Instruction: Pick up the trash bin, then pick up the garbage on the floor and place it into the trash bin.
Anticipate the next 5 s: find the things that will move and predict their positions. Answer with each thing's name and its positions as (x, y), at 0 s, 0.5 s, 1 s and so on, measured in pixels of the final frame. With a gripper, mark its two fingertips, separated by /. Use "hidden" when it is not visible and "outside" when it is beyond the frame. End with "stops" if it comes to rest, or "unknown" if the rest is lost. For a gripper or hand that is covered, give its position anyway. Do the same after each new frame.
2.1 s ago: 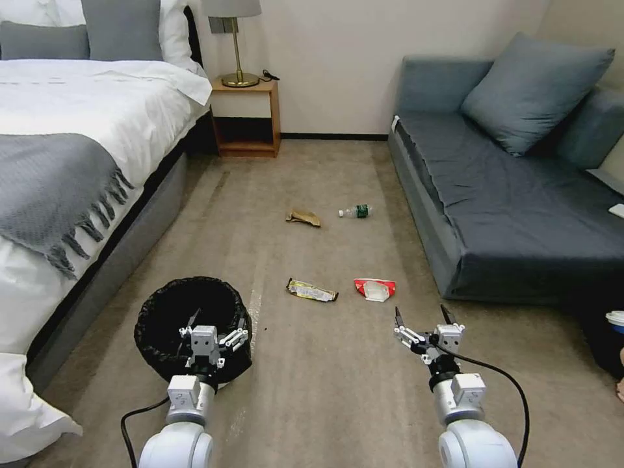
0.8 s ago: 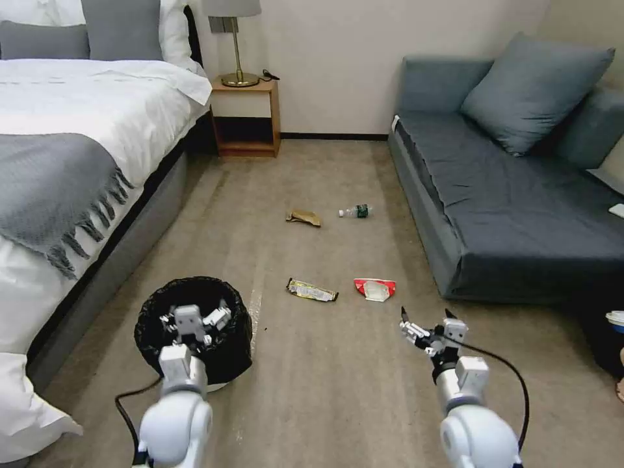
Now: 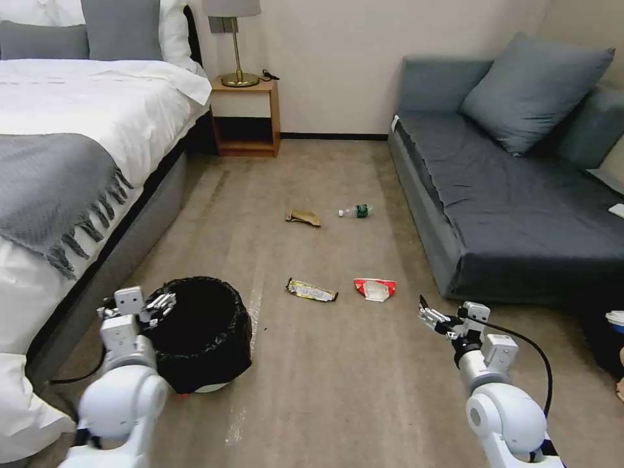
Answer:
trash bin with black liner: (194, 333) (194, 333) (194, 333) (194, 333) (191, 332) (175, 325) (159, 323) (158, 325) (158, 328) stops
yellow and silver wrapper: (312, 291) (312, 291) (312, 291) (312, 291) (312, 291) (312, 291) (312, 291) (312, 292) (312, 297) (313, 303) (312, 313)
red and white wrapper: (375, 289) (375, 289) (375, 289) (375, 289) (375, 289) (375, 289) (375, 289) (376, 290) (377, 295) (379, 301) (380, 310)
clear plastic bottle with green label: (357, 212) (357, 212) (357, 212) (357, 212) (357, 212) (357, 212) (357, 212) (357, 212) (358, 215) (360, 219) (360, 224)
robot's left gripper: (121, 294)/(168, 284) (110, 314)/(152, 308) (130, 331)/(167, 320) (144, 333)/(164, 326) (148, 328)/(150, 327) (125, 308)/(127, 308) (105, 308)/(107, 308) (106, 309)/(107, 308) (110, 312)/(111, 312) stops
robot's right gripper: (464, 301)/(422, 296) (464, 308)/(422, 303) (461, 308)/(420, 303) (455, 310)/(414, 305) (454, 312)/(413, 306) (452, 307)/(412, 301) (455, 308)/(414, 301) (453, 308)/(413, 302) (453, 309)/(413, 303) stops

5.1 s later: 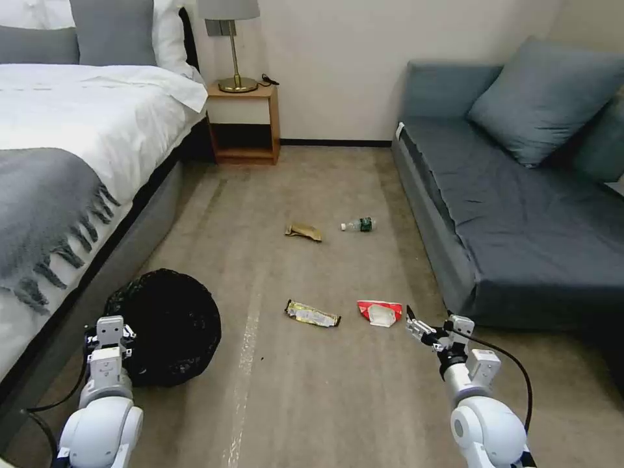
yellow and silver wrapper: (312, 315) (313, 328) (313, 343) (313, 359) (313, 377) (313, 401) stops
red and white wrapper: (380, 312) (383, 326) (386, 340) (390, 356) (394, 374) (398, 397) stops
brown paper wrapper: (303, 232) (304, 239) (303, 248) (303, 256) (303, 267) (302, 279) stops
clear plastic bottle with green label: (360, 225) (362, 232) (363, 240) (365, 249) (367, 258) (369, 269) stops
robot's left gripper: (112, 314)/(114, 313) (115, 313)/(116, 313) (116, 313)/(118, 313) (117, 313)/(119, 313) (118, 313)/(120, 313) (116, 310)/(118, 309) (123, 301)/(124, 301) (113, 310)/(115, 310) stops
robot's right gripper: (450, 312)/(410, 307) (448, 313)/(409, 308) (448, 313)/(408, 309) (445, 314)/(406, 310) (444, 315)/(405, 311) (437, 315)/(398, 314) (420, 305)/(386, 320) (351, 322)/(329, 352) (331, 377)/(318, 414) (324, 387)/(313, 425) (325, 386)/(313, 422)

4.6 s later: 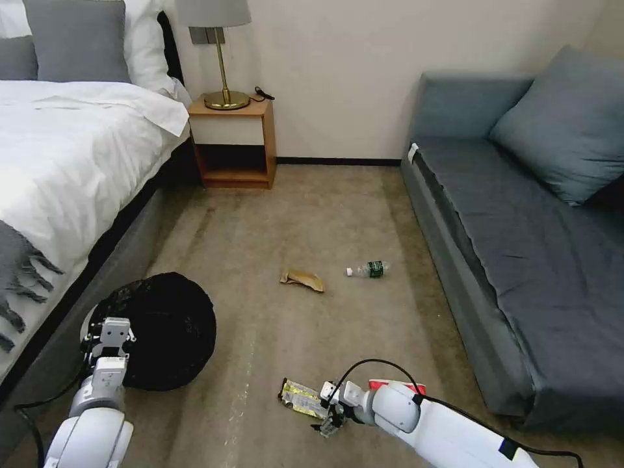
trash bin with black liner: (151, 332) (150, 331) (151, 334) (155, 333) (158, 332) (164, 330) (179, 325) (200, 322) (211, 322) stops
yellow and silver wrapper: (313, 402) (313, 402) (306, 407) (297, 378) (287, 349) (273, 312) (232, 306) (219, 309) (220, 309) (227, 324) (225, 337)
robot's left gripper: (114, 309)/(115, 309) (113, 308)/(114, 308) (113, 312)/(114, 312) (112, 312)/(114, 312) (116, 310)/(117, 310) (125, 306)/(126, 306) (142, 301)/(143, 301) (162, 300)/(163, 300) (171, 298)/(173, 298) stops
robot's right gripper: (324, 387)/(312, 425) (325, 389)/(315, 423) (322, 407)/(318, 423) (318, 413)/(318, 414) (309, 386)/(309, 386) (288, 318)/(288, 318) (246, 316)/(246, 316) (233, 319)/(233, 319) (234, 310)/(227, 320) (262, 291)/(240, 319) (304, 298)/(284, 329)

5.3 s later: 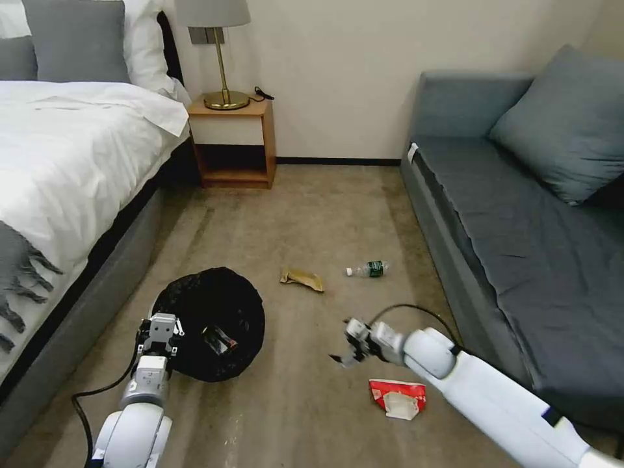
trash bin with black liner: (209, 325) (209, 328) (210, 328) (209, 328) (211, 328) (214, 329) (226, 323) (228, 322) (229, 319) (227, 323) (211, 318)
yellow and silver wrapper: (219, 340) (219, 343) (220, 342) (218, 342) (221, 342) (224, 343) (237, 339) (239, 338) (240, 336) (237, 340) (226, 336)
red and white wrapper: (399, 398) (399, 398) (398, 396) (395, 391) (394, 369) (345, 304) (266, 292) (232, 305) (242, 313) (232, 333) (215, 329)
robot's left gripper: (169, 301)/(170, 301) (170, 304)/(171, 304) (171, 304)/(172, 304) (170, 303)/(172, 303) (172, 304)/(173, 304) (175, 305)/(176, 305) (190, 299)/(191, 299) (192, 298)/(193, 298) (192, 296)/(193, 296) (190, 299)/(191, 299) (170, 296)/(171, 296)
robot's right gripper: (349, 326)/(335, 359) (382, 367)/(374, 404) (404, 377)/(399, 408) (403, 386)/(401, 398) (395, 370)/(395, 370) (344, 307)/(344, 307) (266, 294)/(266, 294) (232, 310)/(232, 310) (251, 316)/(246, 321) (263, 305)/(244, 325) (313, 275)/(283, 292)

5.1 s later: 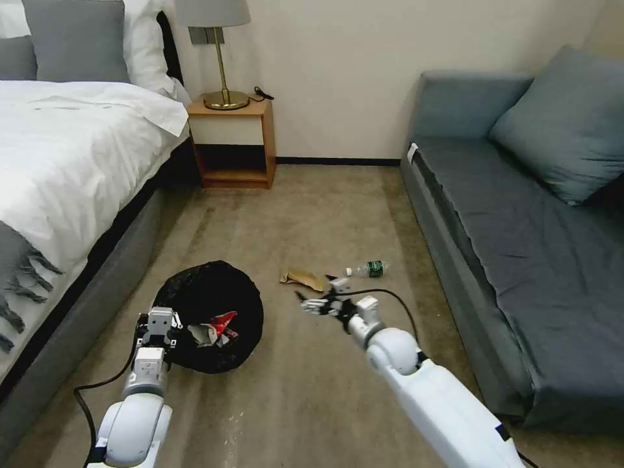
brown paper wrapper: (302, 280) (302, 280) (302, 283) (302, 292) (302, 303) (301, 319) (301, 339) (302, 361) (303, 372) (303, 376) (303, 378)
clear plastic bottle with green label: (369, 270) (369, 270) (370, 274) (372, 282) (373, 292) (376, 307) (380, 326) (384, 345) hidden hidden (389, 361)
robot's right gripper: (327, 276)/(297, 291) (365, 282)/(336, 291) (365, 285)/(336, 294) (365, 288)/(336, 297) (365, 290)/(336, 301) (362, 290)/(334, 303) (363, 289)/(335, 303) (359, 292)/(331, 307) (344, 291)/(319, 310) (313, 321)/(295, 351) (313, 359)/(298, 391)

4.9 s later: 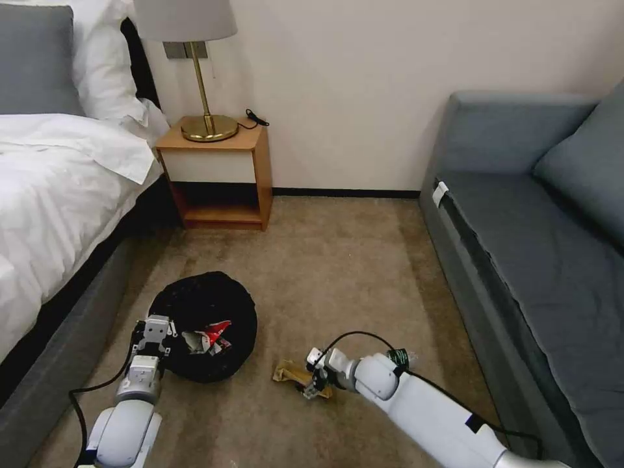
trash bin with black liner: (202, 327) (204, 330) (205, 330) (205, 328) (209, 326) (218, 323) (230, 320) (232, 319) (230, 321) (226, 320) (223, 324)
yellow and silver wrapper: (218, 344) (220, 347) (221, 347) (222, 346) (224, 343) (233, 341) (242, 339) (243, 339) (241, 339) stops
red and white wrapper: (207, 336) (209, 339) (210, 339) (210, 338) (213, 335) (223, 333) (233, 332) (236, 331) (234, 332) (231, 331) (228, 333)
brown paper wrapper: (303, 377) (300, 378) (299, 378) (299, 355) (290, 306) (261, 291) (237, 300) (240, 312) (240, 318) (237, 316) (235, 319)
robot's left gripper: (165, 303)/(166, 304) (167, 306)/(168, 306) (168, 306)/(168, 306) (168, 305)/(169, 305) (172, 302)/(173, 302) (181, 299)/(182, 299) (193, 297)/(194, 297) (194, 296)/(195, 296) (190, 299)/(191, 299) stops
robot's right gripper: (311, 353)/(296, 385) (317, 373)/(306, 399) (314, 378)/(309, 389) (309, 363)/(309, 363) (301, 311)/(301, 311) (271, 297)/(271, 298) (242, 309)/(242, 309) (257, 311)/(245, 326) (270, 302)/(250, 334) (322, 301)/(311, 336) (376, 317)/(373, 353)

